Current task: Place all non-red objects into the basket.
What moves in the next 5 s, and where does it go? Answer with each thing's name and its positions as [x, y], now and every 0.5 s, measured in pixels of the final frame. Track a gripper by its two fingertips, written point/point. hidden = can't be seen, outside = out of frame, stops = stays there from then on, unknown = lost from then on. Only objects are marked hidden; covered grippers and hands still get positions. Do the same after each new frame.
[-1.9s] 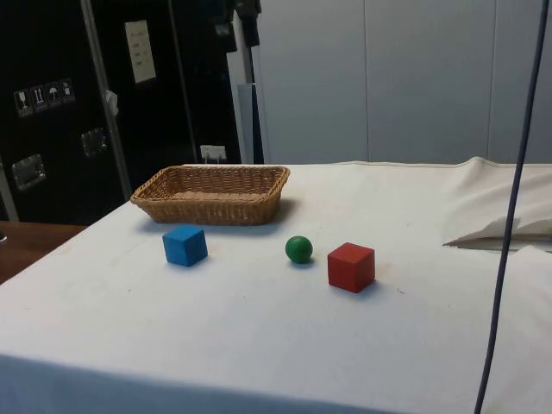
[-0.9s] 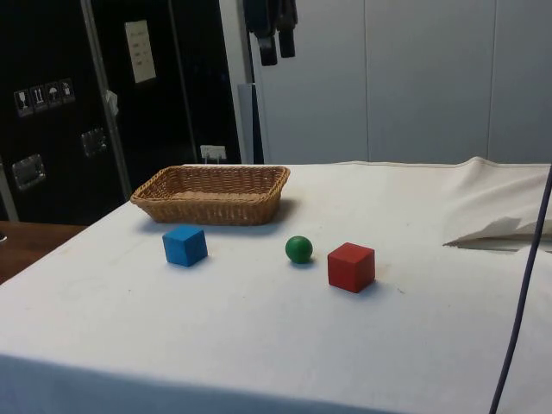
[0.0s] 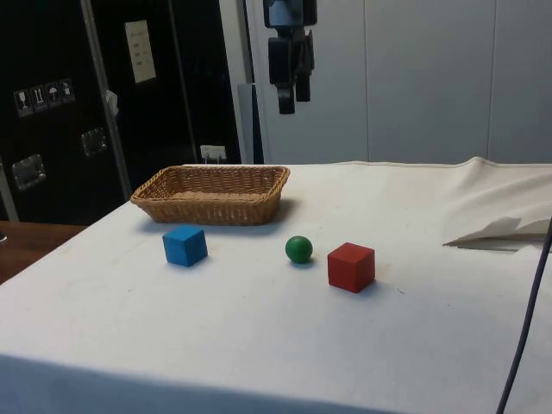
green ball: [298, 249] [298, 249] [298, 249] [298, 249] [298, 249] [298, 249] [298, 249] [302, 247] [300, 232] [295, 218] [288, 201]
black gripper: [287, 112]/[304, 100] [288, 141]/[304, 126] [289, 171]/[305, 154] [293, 204]/[309, 182] [292, 225]/[308, 202] [291, 240]/[309, 216] [291, 254]/[308, 230] [293, 259]/[307, 238] [290, 247]/[302, 228] [284, 232]/[296, 215] [277, 215]/[290, 199]

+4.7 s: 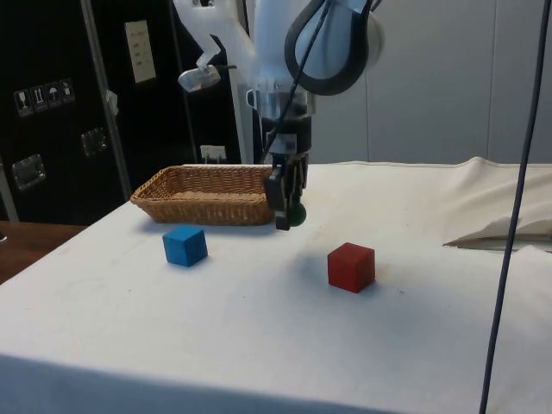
green ball: [293, 214] [284, 192] [275, 170] [264, 153] [252, 153] [256, 157] [253, 172] [247, 183] [245, 193] [243, 203] [242, 203]
black gripper: [283, 229]/[295, 211] [274, 206]/[286, 190] [264, 183]/[277, 169] [253, 166]/[267, 154] [241, 165]/[254, 154] [246, 169]/[258, 158] [243, 183]/[256, 171] [232, 186]/[248, 175] [222, 178]/[241, 168] [211, 170]/[235, 161] [195, 161]/[221, 152]

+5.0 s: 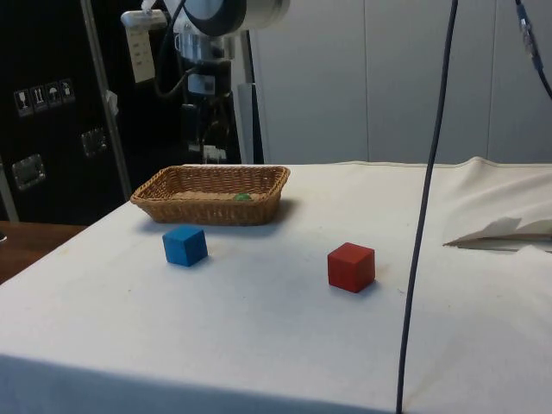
blue cube: [185, 245] [185, 245] [185, 245] [185, 245] [185, 245] [185, 245] [184, 245] [183, 247] [177, 244] [172, 219] [171, 199]
black gripper: [195, 161]/[221, 152] [187, 173]/[215, 161] [179, 185]/[208, 170] [170, 197]/[202, 179] [162, 213]/[197, 194] [160, 238]/[196, 217] [160, 251]/[194, 229] [159, 255]/[190, 233] [163, 249]/[185, 229] [159, 224]/[181, 205] [158, 203]/[179, 186]

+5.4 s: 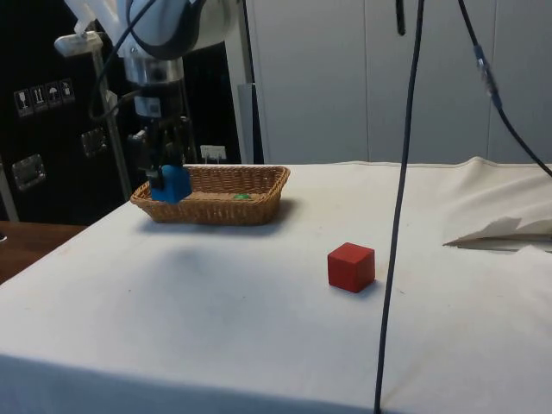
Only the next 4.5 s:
blue cube: [170, 184] [177, 174] [185, 165] [191, 164] [195, 176] [194, 188] stops
black gripper: [157, 187]/[178, 172] [165, 178]/[185, 163] [173, 168]/[192, 154] [181, 166]/[200, 153] [185, 179]/[203, 166] [181, 183]/[208, 170] [177, 175]/[206, 163] [177, 162]/[207, 151] [183, 144]/[212, 134] [187, 129]/[216, 120]

